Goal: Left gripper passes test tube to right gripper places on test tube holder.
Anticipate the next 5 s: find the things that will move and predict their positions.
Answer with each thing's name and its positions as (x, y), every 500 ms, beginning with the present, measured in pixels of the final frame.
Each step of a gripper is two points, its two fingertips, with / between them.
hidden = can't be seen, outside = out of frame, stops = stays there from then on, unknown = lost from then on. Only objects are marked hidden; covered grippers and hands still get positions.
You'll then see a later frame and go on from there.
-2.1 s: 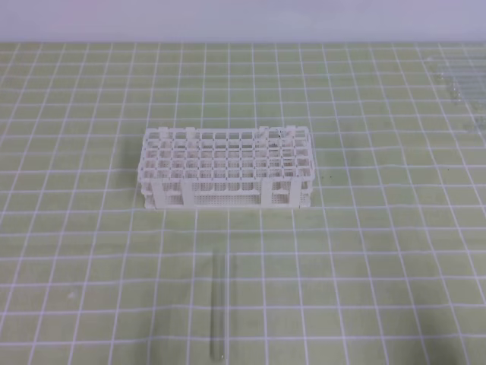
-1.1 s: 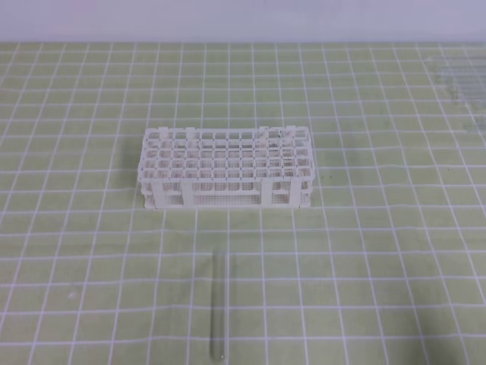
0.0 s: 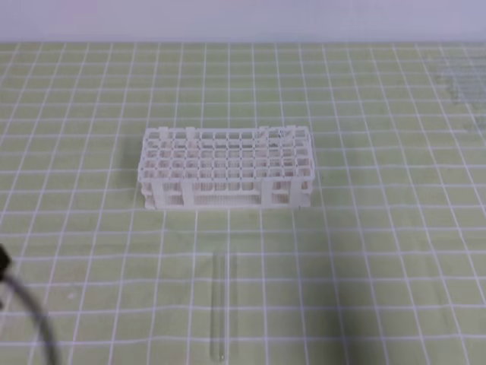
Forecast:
clear glass test tube: (219, 306) (219, 306) (219, 306) (219, 306) (219, 306) (219, 306) (219, 306) (219, 306) (219, 306) (220, 304) (220, 291)
left gripper: outside (115, 270)/(115, 254) (213, 287)/(217, 270) (233, 307)/(246, 303) (210, 315)/(239, 318) (199, 314)/(239, 321) (210, 300)/(249, 305) (202, 310)/(240, 317) (199, 324)/(235, 335) (206, 331)/(233, 340) (207, 321)/(228, 329)

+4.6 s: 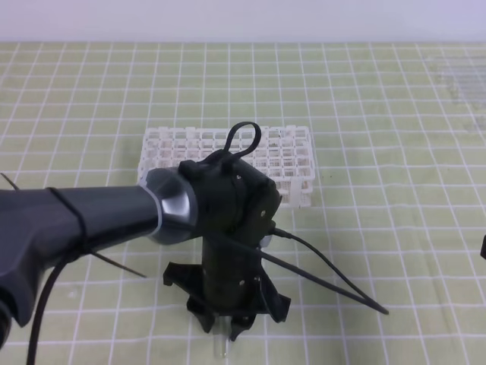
clear glass test tube: (220, 304) (220, 288) (222, 252) (183, 210) (152, 215) (171, 213) (185, 217) (184, 222) (180, 226) (173, 234) (167, 232)
left gripper: (207, 332)/(232, 340) (207, 319)/(227, 326) (211, 295)/(226, 300) (176, 254)/(192, 260) (153, 241)/(172, 251) (173, 233)/(192, 246) (187, 234)/(205, 248) (189, 236)/(208, 251) (189, 237)/(208, 252) (184, 243)/(202, 258) (177, 245)/(196, 258)
right gripper: (481, 254)/(484, 238) (478, 259)/(482, 242) (472, 259)/(475, 242) (460, 203)/(465, 184) (345, 161)/(348, 142) (260, 180)/(264, 164) (236, 190)/(253, 170) (204, 177)/(237, 150) (170, 166)/(216, 133) (162, 186)/(206, 149) (162, 195)/(206, 157)

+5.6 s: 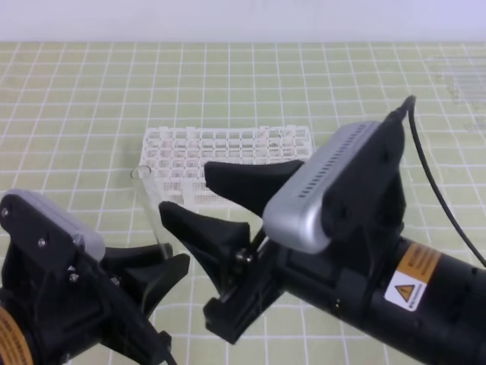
clear glass test tube: (159, 230) (159, 231) (159, 231) (159, 231) (160, 233) (160, 235) (161, 235) (162, 233) (163, 229) (180, 223) (239, 179)
left gripper: (169, 246)/(188, 259) (169, 247)/(188, 259) (169, 247)/(188, 259) (169, 247)/(188, 259) (170, 249)/(189, 261) (170, 250)/(189, 262) (170, 250)/(189, 263) (170, 248)/(189, 261) (166, 244)/(191, 263) (163, 238)/(197, 272) (85, 231)/(101, 245)
right gripper: (161, 206)/(206, 166) (146, 202)/(195, 160) (131, 197)/(184, 154) (115, 193)/(173, 148) (111, 195)/(165, 152) (106, 198)/(157, 155) (110, 194)/(145, 163) (113, 188)/(135, 169) (115, 182)/(133, 165) (137, 171)/(155, 157) (200, 126)/(219, 116)

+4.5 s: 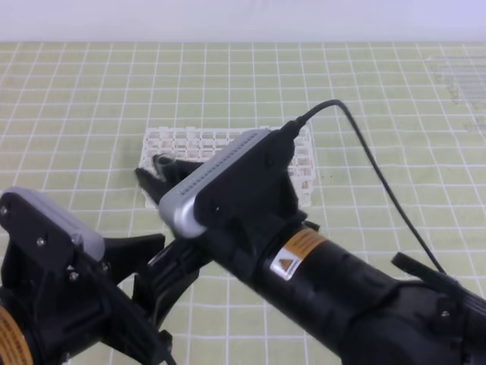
clear glass test tube: (180, 223) (239, 179) (241, 183) (242, 186) (251, 159) (261, 125) (189, 118) (147, 121) (139, 131) (142, 132) (144, 131)
left gripper: (163, 238)/(197, 272) (85, 231)/(101, 245) (78, 284)/(93, 297) (72, 336)/(85, 350) (71, 348)/(84, 361) stops
right gripper: (137, 171)/(155, 157) (200, 126)/(219, 116) (202, 130)/(220, 119) (203, 134)/(221, 123) (215, 107)/(233, 97) (230, 72)/(248, 63) (154, 69)/(170, 60) (110, 79)/(124, 69) (101, 92)/(115, 83) (106, 92)/(119, 83) (109, 91)/(122, 82)

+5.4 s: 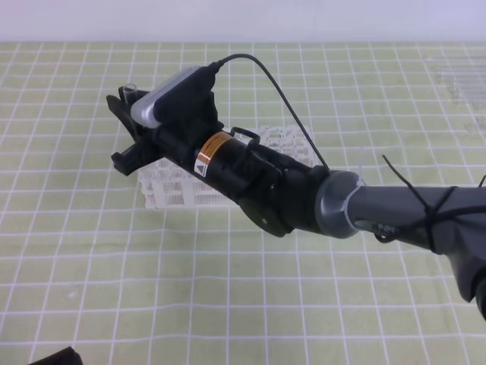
clear glass test tube: (143, 136) (142, 137) (141, 138) (140, 133) (144, 129) (144, 135) (146, 149) (149, 165) stops
right gripper: (107, 97)/(120, 88) (106, 98)/(118, 89) (104, 99)/(116, 90) (104, 94)/(116, 85) (109, 90)/(121, 81) (110, 96)/(122, 88) (110, 101)/(125, 91) (97, 93)/(117, 78) (109, 57)/(124, 44) (344, 135)/(354, 121) outside

